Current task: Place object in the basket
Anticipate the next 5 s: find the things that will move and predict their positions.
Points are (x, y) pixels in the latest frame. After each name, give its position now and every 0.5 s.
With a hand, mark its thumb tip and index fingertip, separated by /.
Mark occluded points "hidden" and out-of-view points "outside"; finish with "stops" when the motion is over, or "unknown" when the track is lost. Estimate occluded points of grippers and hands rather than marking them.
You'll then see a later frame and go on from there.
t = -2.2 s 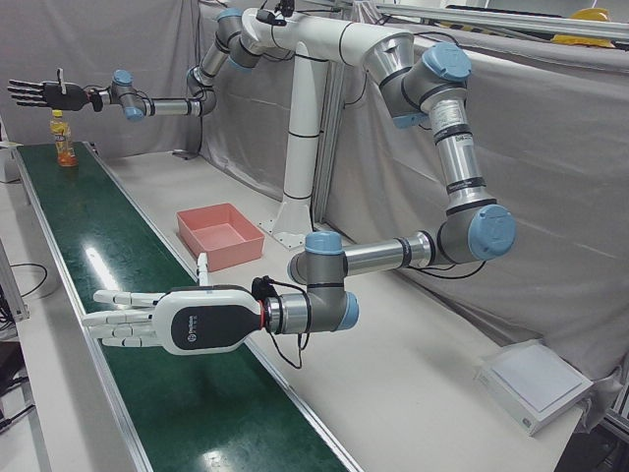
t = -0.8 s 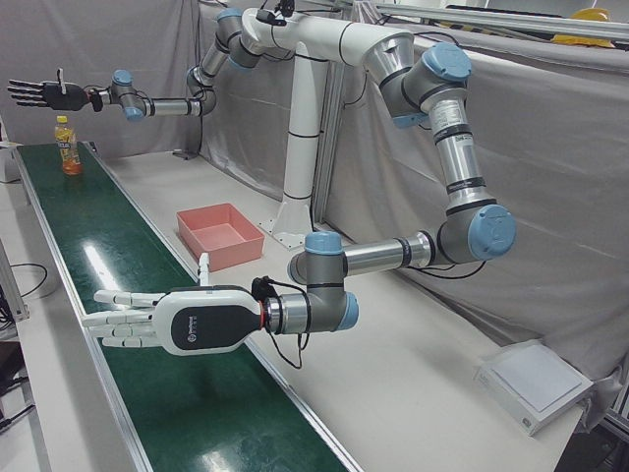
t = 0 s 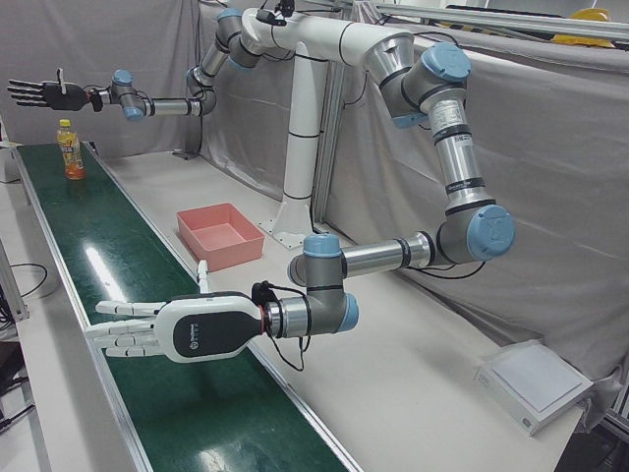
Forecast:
orange drink bottle with yellow cap: (71, 150) (72, 153) (74, 156) (76, 159) (78, 162) (80, 165) (83, 168) (85, 171) (87, 175) (89, 178) (92, 181)

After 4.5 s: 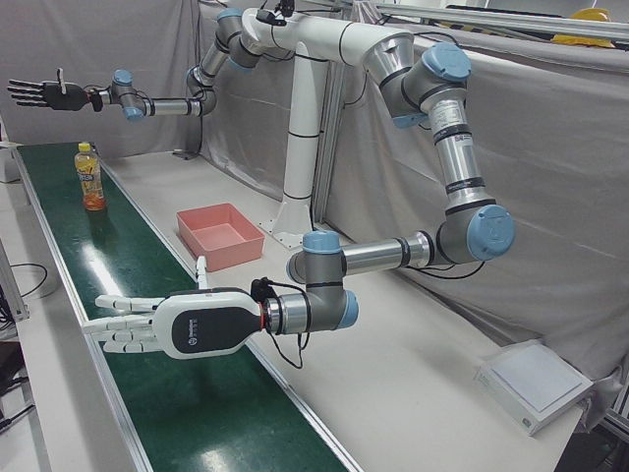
orange drink bottle with yellow cap: (89, 178) (92, 182) (94, 186) (97, 189) (100, 193) (102, 197) (105, 201) (109, 205) (112, 210) (115, 215) (118, 219)
right robot hand: (201, 258)/(96, 301) (201, 258)/(96, 301) (201, 258)/(96, 301) (201, 258)/(96, 301) (201, 258)/(96, 301) (201, 258)/(96, 300) (200, 257)/(95, 299) (182, 241)/(78, 276) (164, 225)/(61, 252) (156, 216)/(55, 239) (152, 211)/(53, 230)

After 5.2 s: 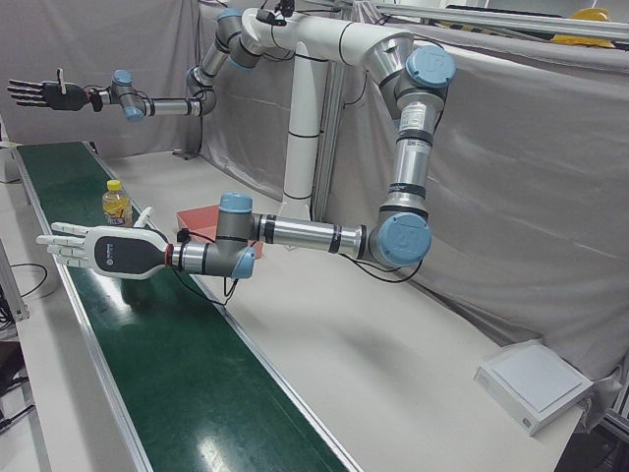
orange drink bottle with yellow cap: (119, 221) (122, 227) (121, 228) (118, 228) (118, 219) (126, 206) (149, 189) (173, 180) (196, 190) (204, 205) (206, 221)
right robot hand: (150, 208)/(52, 226) (149, 206)/(54, 222) (146, 206)/(66, 220) (142, 206)/(81, 218) (138, 201)/(93, 207) (142, 193)/(109, 194) (165, 178)/(137, 178) (188, 168)/(163, 168) (212, 175)/(185, 177) (225, 175)/(187, 176) (233, 173)/(181, 170)

